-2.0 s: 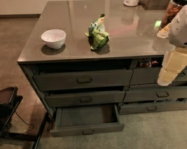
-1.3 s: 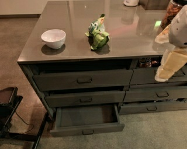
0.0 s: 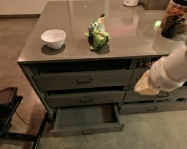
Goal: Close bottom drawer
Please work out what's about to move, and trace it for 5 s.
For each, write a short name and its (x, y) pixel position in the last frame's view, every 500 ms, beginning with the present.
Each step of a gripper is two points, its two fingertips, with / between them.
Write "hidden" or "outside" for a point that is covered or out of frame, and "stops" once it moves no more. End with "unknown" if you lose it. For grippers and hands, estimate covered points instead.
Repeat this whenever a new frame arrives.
robot gripper with yellow fingers: (136, 87)/(136, 91) (126, 101)/(126, 105) (125, 106)/(125, 109) (116, 116)/(117, 119) (113, 121)/(114, 124) (113, 123)/(113, 126) (111, 126)/(111, 129) (109, 128)/(109, 131) (107, 131)/(108, 134) (106, 133)/(106, 136) (103, 136)/(104, 138)

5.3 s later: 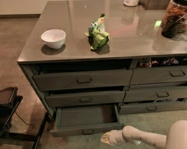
dark gray drawer: (87, 119) (87, 119) (87, 119) (87, 119) (87, 119) (87, 118) (87, 116) (87, 114) (87, 112) (87, 110) (86, 109)
robot gripper with yellow fingers: (101, 138)/(102, 140) (102, 137)/(102, 140) (102, 136)/(102, 138) (102, 133)/(102, 135) (102, 131)/(102, 133) (102, 129)/(102, 131) (102, 126)/(102, 128) (102, 123)/(102, 125) (102, 121)/(102, 123) (102, 119)/(102, 121) (102, 117)/(101, 119)

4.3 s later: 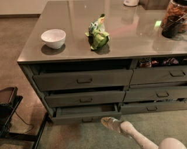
dark gray drawer: (87, 110) (87, 109) (86, 108) (86, 106) stops
robot gripper with yellow fingers: (102, 119)/(102, 121) (102, 117)/(101, 120) (102, 116)/(101, 118) (101, 113)/(101, 115) (101, 113)/(101, 115) (101, 114)/(101, 116) (105, 113)/(104, 116) (108, 112)/(108, 114) (108, 112)/(108, 114) (108, 112)/(108, 114) (110, 110)/(109, 118)

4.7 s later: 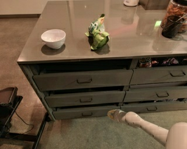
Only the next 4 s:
robot gripper with yellow fingers: (108, 112)/(108, 114) (110, 109)/(109, 119) (112, 106)/(109, 124) (115, 105)/(112, 128) (122, 107)/(119, 130) (131, 108)/(127, 132) (134, 107)/(128, 132) (144, 107)/(138, 131) (161, 107)/(151, 131)

